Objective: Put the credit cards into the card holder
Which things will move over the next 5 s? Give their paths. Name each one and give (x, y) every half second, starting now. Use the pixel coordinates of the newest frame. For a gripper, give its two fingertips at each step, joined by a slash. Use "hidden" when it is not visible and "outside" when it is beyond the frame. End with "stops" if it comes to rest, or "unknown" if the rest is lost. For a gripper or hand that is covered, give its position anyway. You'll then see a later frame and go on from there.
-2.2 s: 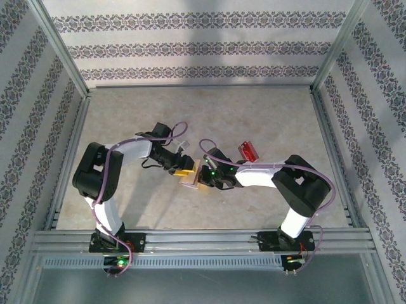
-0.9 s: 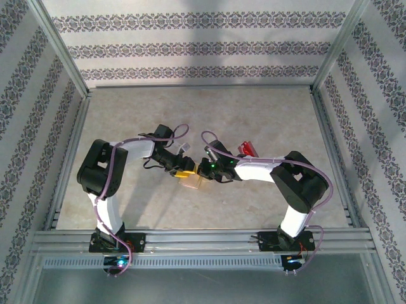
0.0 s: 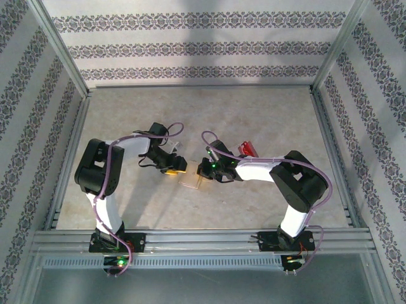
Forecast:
robot's left gripper: (178, 173)/(186, 172) (181, 174)/(186, 173) (184, 175)/(187, 174) (188, 176)/(189, 176) (187, 176)/(189, 175) (188, 176)/(189, 176) (188, 176)/(189, 176) (188, 176)/(189, 176) stops
robot's right gripper: (199, 173)/(199, 173) (198, 173)/(199, 173) (198, 173)/(199, 173) (207, 170)/(209, 171) (223, 184)/(224, 184) (212, 179)/(212, 179) (203, 175)/(203, 175) (199, 174)/(200, 174) (199, 173)/(199, 173) (214, 179)/(217, 180) (226, 188)/(228, 188)

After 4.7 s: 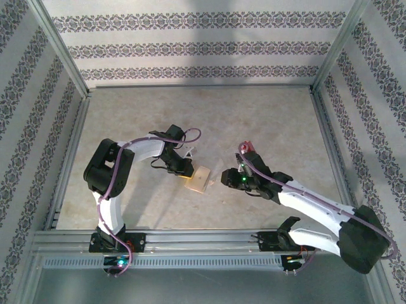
robot's right gripper: (222, 178)/(227, 179) (218, 184)/(219, 184) (204, 179)/(205, 179) (203, 176)/(207, 177) (216, 176)/(220, 175) (210, 190)/(213, 188) (205, 185)/(207, 184) (204, 180)/(211, 179) (204, 179)/(211, 182) (202, 179)/(206, 181) (204, 179)/(204, 179)

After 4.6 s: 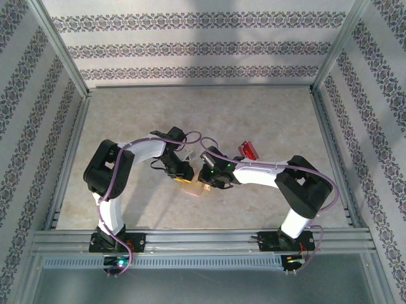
robot's right gripper: (201, 179)/(206, 181) (204, 179)/(205, 179) (206, 179)/(206, 179) (210, 178)/(212, 179) (225, 189)/(225, 189) (204, 183)/(204, 183) (201, 182)/(201, 182) (200, 181)/(201, 181) (202, 179)/(204, 181) stops

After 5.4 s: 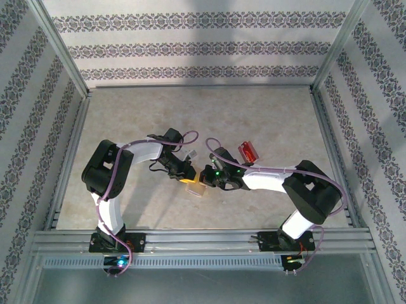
robot's right gripper: (200, 180)/(200, 180) (199, 179)/(200, 179) (198, 177)/(198, 177) (198, 177)/(198, 177) (200, 178)/(200, 178) (199, 178)/(199, 179) (198, 178)/(198, 179) (196, 177)/(196, 177) (197, 177)/(197, 177) (201, 174)/(204, 176) (203, 179)/(208, 181)

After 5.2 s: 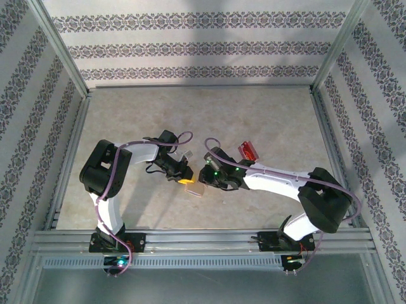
robot's right gripper: (202, 178)/(207, 180) (204, 182)/(205, 182) (201, 180)/(201, 180) stops

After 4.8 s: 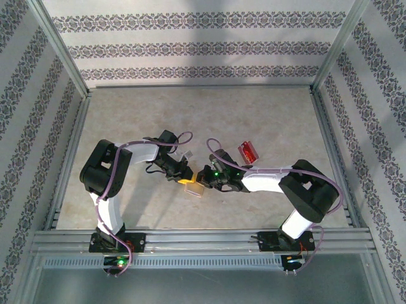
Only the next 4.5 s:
robot's left gripper: (192, 183)/(193, 182) (192, 183)/(193, 182) (192, 183)/(193, 182) (192, 182)/(193, 182) (191, 182)/(192, 182) (192, 182)/(193, 182) (180, 176)/(195, 176) (139, 151)/(159, 158) (127, 145)/(148, 149) (124, 140)/(145, 142)
robot's right gripper: (197, 181)/(197, 181) (197, 181)/(197, 181) (197, 182)/(197, 182) (200, 182)/(200, 182) (195, 181)/(195, 181) (201, 180)/(205, 182) (216, 164)/(229, 167) (261, 148)/(284, 152) (272, 145)/(295, 149) (272, 144)/(295, 147)

